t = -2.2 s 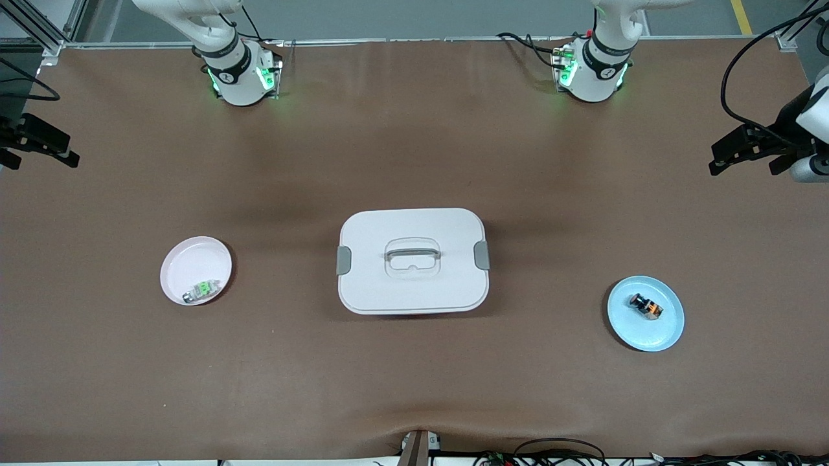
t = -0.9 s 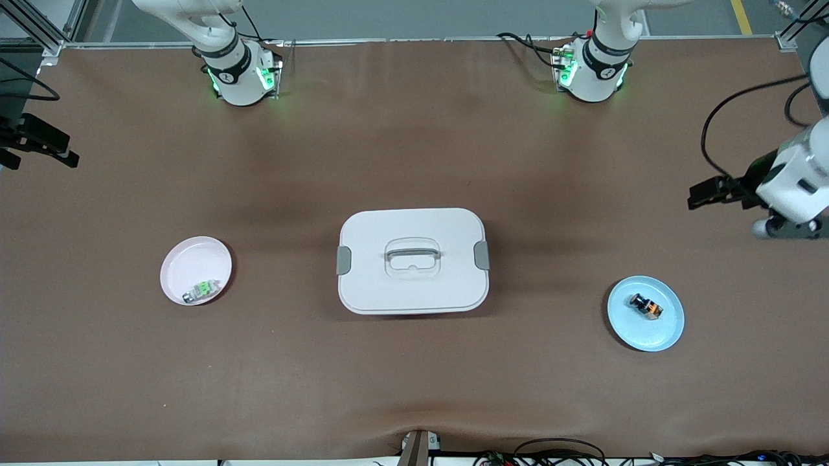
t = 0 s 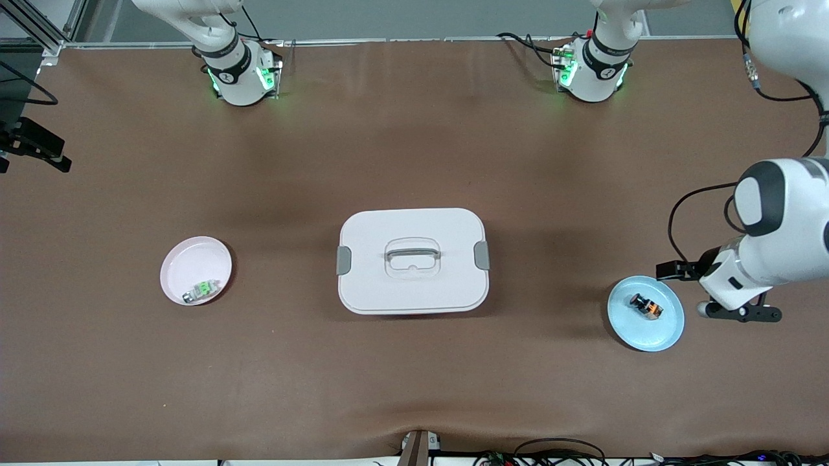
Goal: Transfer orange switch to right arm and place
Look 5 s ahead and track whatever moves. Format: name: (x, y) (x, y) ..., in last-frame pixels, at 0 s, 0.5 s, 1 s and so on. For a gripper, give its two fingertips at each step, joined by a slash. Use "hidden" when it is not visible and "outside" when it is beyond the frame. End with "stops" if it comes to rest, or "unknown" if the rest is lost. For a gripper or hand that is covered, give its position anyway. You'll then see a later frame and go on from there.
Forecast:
orange and black switch: (646, 307) (646, 307) (646, 307) (646, 307) (646, 307) (646, 307) (646, 306) (644, 305) (645, 302) (660, 286) (656, 258)
robot's left gripper: (659, 277)/(700, 280) (642, 284)/(680, 296) (644, 286)/(679, 306) (638, 296)/(673, 315) (634, 300)/(667, 318) (629, 297)/(661, 314) (631, 297)/(661, 314) (633, 300)/(658, 313) (634, 301)/(660, 312) (650, 287)/(679, 292) (644, 261)/(674, 258)

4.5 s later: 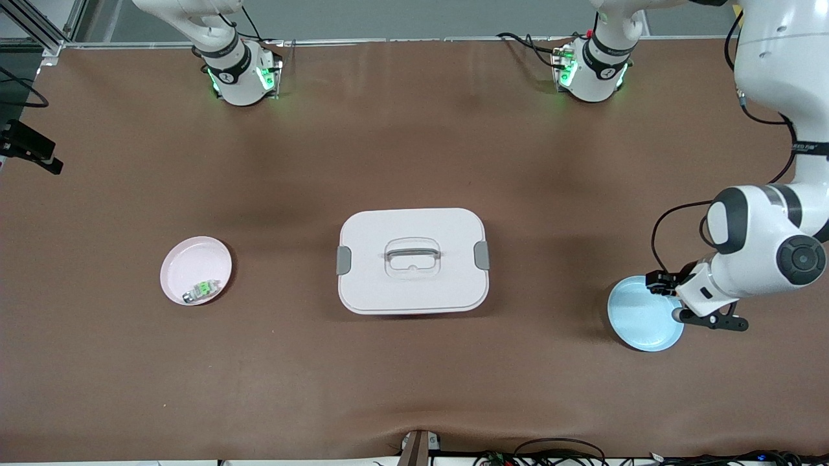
orange and black switch: (661, 285) (655, 256) (618, 231) (580, 206) (519, 187) (451, 169) (382, 152) (343, 135) (334, 126) stops
robot's left gripper: (650, 286)/(679, 290) (644, 259)/(674, 256) (613, 230)/(640, 214) (560, 218)/(577, 190) (503, 208)/(512, 175) (438, 204)/(437, 167) (370, 187)/(367, 151) (330, 165)/(331, 132) (322, 157)/(325, 125) stops
robot's right gripper: (0, 169)/(58, 169) outside/(56, 170) outside/(48, 169) (9, 157)/(65, 156) (38, 161)/(85, 152) (113, 150)/(141, 142) (157, 145)/(179, 133) (223, 136)/(251, 117) (253, 145)/(282, 129) (289, 147)/(320, 134) (305, 146)/(336, 134)

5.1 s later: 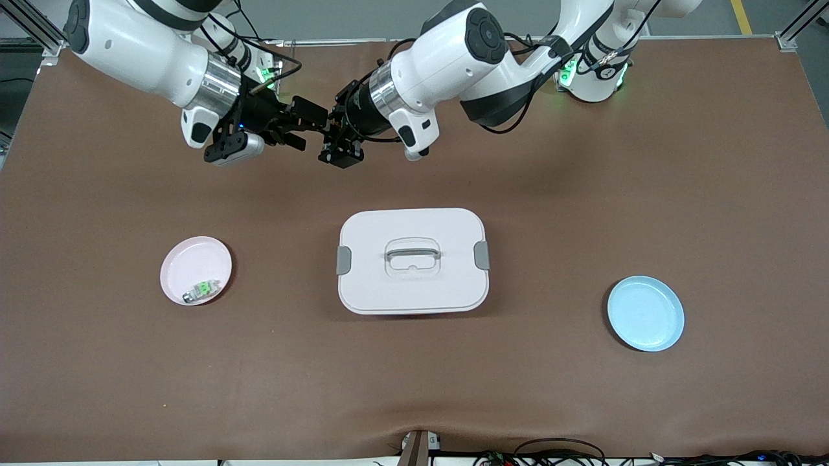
orange and black switch: (333, 124) (333, 124) (333, 124) (331, 126) (315, 141) (299, 155) (265, 171) (215, 193) (184, 215) (183, 232) (190, 252)
robot's left gripper: (322, 158)/(325, 125) (323, 159)/(326, 126) (324, 160)/(326, 127) (324, 159)/(326, 127) (325, 164)/(328, 124) (329, 169)/(332, 126) (370, 190)/(385, 153) (461, 205)/(491, 178) (569, 239)/(597, 211) (674, 225)/(717, 212) (748, 197)/(796, 192)
robot's right gripper: (306, 145)/(337, 135) (318, 141)/(350, 131) (331, 141)/(348, 136) (333, 140)/(347, 136) (333, 140)/(347, 135) (323, 148)/(338, 140) (251, 179)/(266, 164) (202, 200)/(213, 183) (172, 226)/(180, 210) (170, 243)/(177, 227) (179, 264)/(185, 249)

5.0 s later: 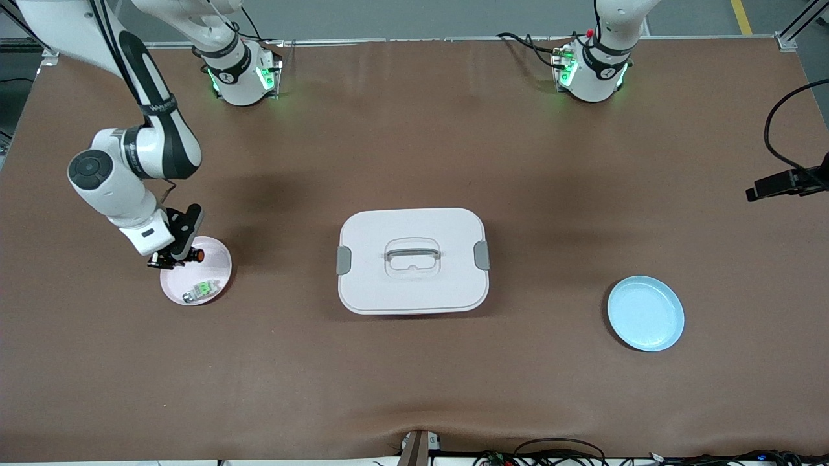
robot's left gripper: (750, 196)/(797, 191) (731, 181)/(778, 178) (729, 176)/(776, 175) (729, 175)/(775, 175) (731, 175)/(778, 176) (718, 179)/(768, 184) (711, 185)/(764, 188) (700, 176)/(755, 177) (714, 160)/(772, 161) (718, 158)/(775, 159) (715, 176)/(770, 177)
robot's right gripper: (179, 265)/(185, 250) (185, 271)/(191, 258) (184, 268)/(191, 255) (186, 267)/(192, 254) (174, 272)/(188, 244) (160, 263)/(181, 234) (133, 253)/(162, 225) (104, 222)/(146, 206) (97, 213)/(143, 205) (69, 201)/(117, 197) (40, 200)/(92, 198)

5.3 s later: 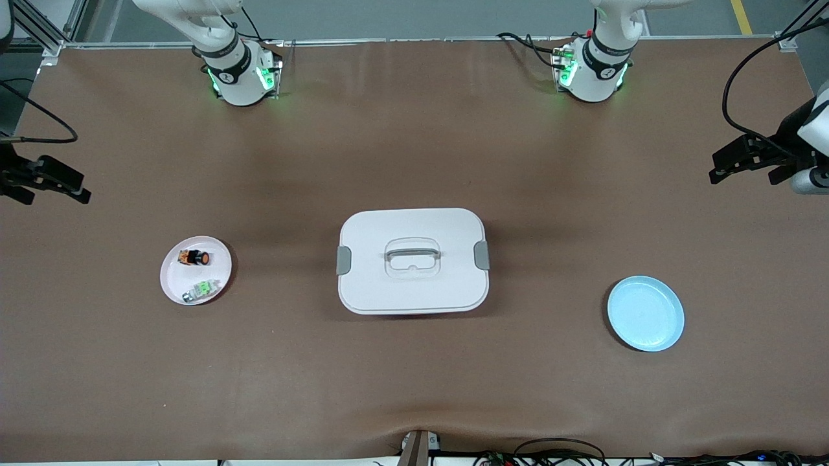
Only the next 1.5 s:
robot's left gripper: (713, 180)/(767, 180) (707, 177)/(760, 174) (702, 163)/(755, 162) (697, 156)/(749, 155)
robot's right gripper: (33, 200)/(85, 199) (1, 189)/(55, 190) (8, 173)/(61, 174) (8, 171)/(64, 171)

